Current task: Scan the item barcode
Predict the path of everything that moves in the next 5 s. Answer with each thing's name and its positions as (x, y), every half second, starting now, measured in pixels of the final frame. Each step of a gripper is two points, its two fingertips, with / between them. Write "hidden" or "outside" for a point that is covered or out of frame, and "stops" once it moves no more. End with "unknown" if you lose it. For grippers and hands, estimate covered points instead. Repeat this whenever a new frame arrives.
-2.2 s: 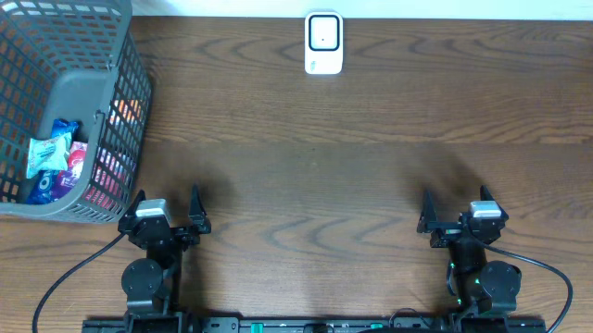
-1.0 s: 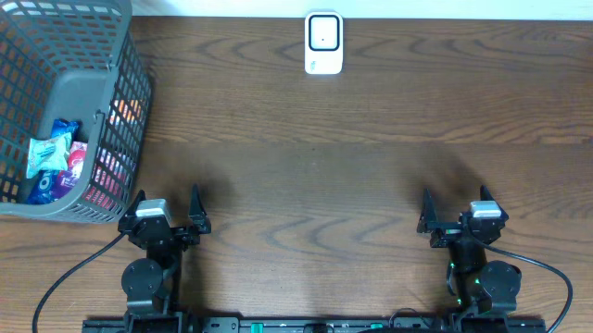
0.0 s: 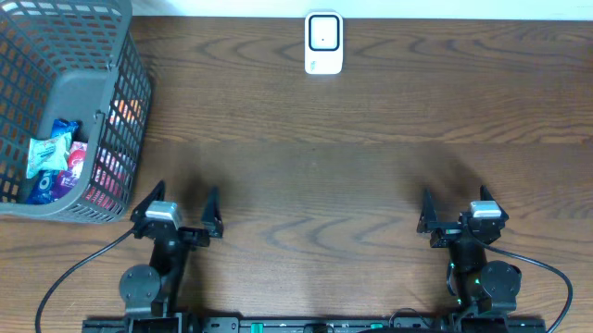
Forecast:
pink and purple packet: (90, 174) (90, 174) hidden hidden hidden (90, 174) (90, 174) (90, 174) (90, 174) (90, 174) (79, 159)
left gripper: (162, 180)/(215, 187) (142, 171)/(211, 192) (125, 83)/(212, 99) (97, 78)/(164, 93) (69, 72)/(115, 87) (42, 67)/(67, 81) (55, 97)/(80, 106) (61, 123)/(87, 130) (67, 140)/(92, 144) (74, 142)/(90, 145) (68, 127)/(79, 127)

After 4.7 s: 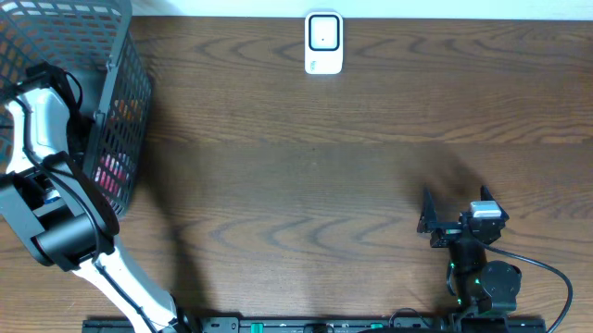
pink and purple packet: (90, 174) (72, 148) (76, 124) (173, 96) (283, 111) (313, 119) (342, 127) (366, 133) stops
left gripper: (78, 142)/(89, 145) (61, 116)/(73, 115) (59, 94)/(73, 93) (149, 68)/(168, 85) (284, 77)/(295, 96) (294, 68)/(305, 92) (303, 58)/(315, 88) (246, 42)/(264, 70) (71, 51)/(102, 61) (47, 99)/(75, 105) (52, 126)/(78, 132)

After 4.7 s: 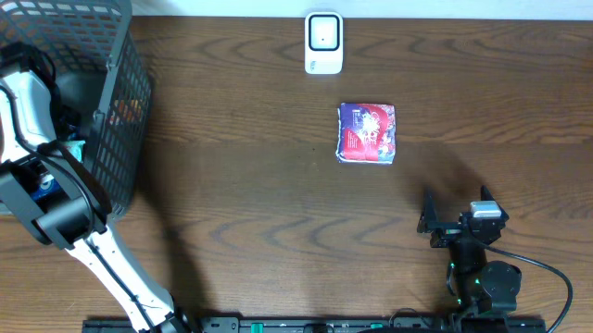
pink and purple packet: (366, 133) (366, 133) (366, 133) (366, 133) (366, 133) (366, 133) (366, 133) (377, 132) (383, 131) stops
teal wipes packet: (54, 156) (54, 156) (54, 156) (64, 139) (90, 95) (259, 104) (313, 144) (339, 150) (337, 150) (334, 149) (331, 147)
left gripper: (51, 118)/(79, 125) (52, 130)/(78, 136) (55, 141)/(77, 146) (65, 125)/(78, 130) (79, 79)/(88, 91) (259, 91)/(271, 97) (310, 139)/(326, 142) (341, 146)/(356, 151) (333, 137)/(350, 142) (325, 130)/(345, 134) (318, 124)/(340, 129)

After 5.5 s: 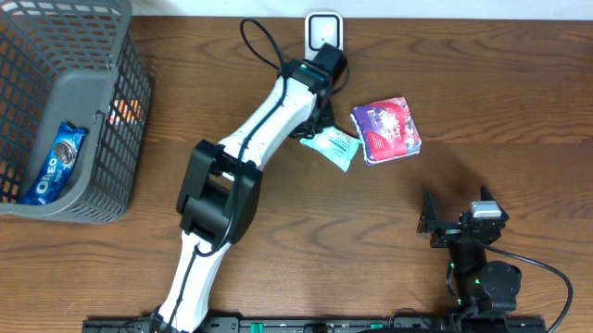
teal wipes packet: (331, 146) (334, 145) (347, 148) (353, 150) stops
blue Oreo pack: (56, 164) (56, 164) (56, 164) (56, 164) (56, 164) (56, 164) (56, 164) (56, 164) (56, 164) (57, 163) (67, 159)
left gripper: (306, 130)/(330, 130) (322, 134)/(344, 133) (340, 138)/(359, 139) (348, 140)/(369, 141) (328, 127)/(350, 128) (203, 19)/(227, 41) (63, 53)/(89, 67) (37, 95)/(63, 103) (49, 131)/(78, 133) (53, 147)/(83, 147) (59, 151)/(82, 152)

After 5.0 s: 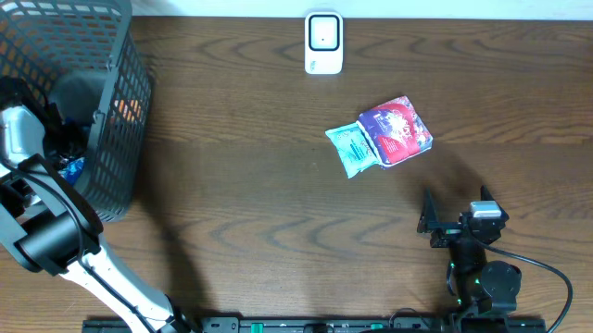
blue Oreo pack: (68, 158) (64, 136) (20, 56) (149, 65) (235, 104) (303, 142) (330, 145) (327, 141) stops
left gripper: (59, 151)/(82, 153) (54, 133)/(75, 135) (11, 65)/(32, 61) (135, 63)/(152, 76) (222, 102)/(241, 109) (292, 141)/(313, 139) (318, 142)/(344, 136) (297, 105)/(330, 109) (121, 53)/(143, 78) (43, 70)/(66, 92) (70, 83)/(89, 103)

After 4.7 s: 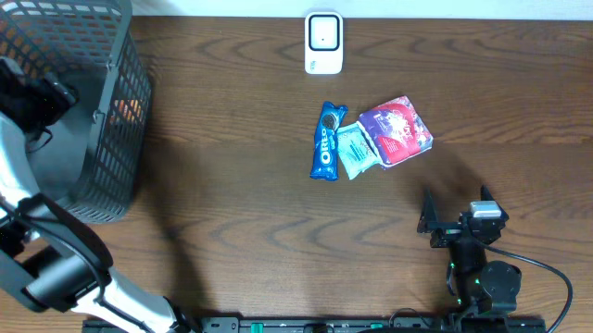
small orange packet: (124, 112) (124, 112) (124, 112) (124, 112) (122, 111) hidden hidden (80, 84) (190, 119) (282, 148) (296, 153)
left gripper: (54, 79)/(76, 100) (82, 85)/(98, 105) (100, 93)/(111, 117) (107, 97)/(114, 120) (109, 99)/(113, 120) (100, 97)/(105, 118) (61, 82)/(71, 103) (62, 77)/(79, 94) (177, 113)/(192, 115) (272, 142)/(287, 134) (288, 147)/(306, 142)

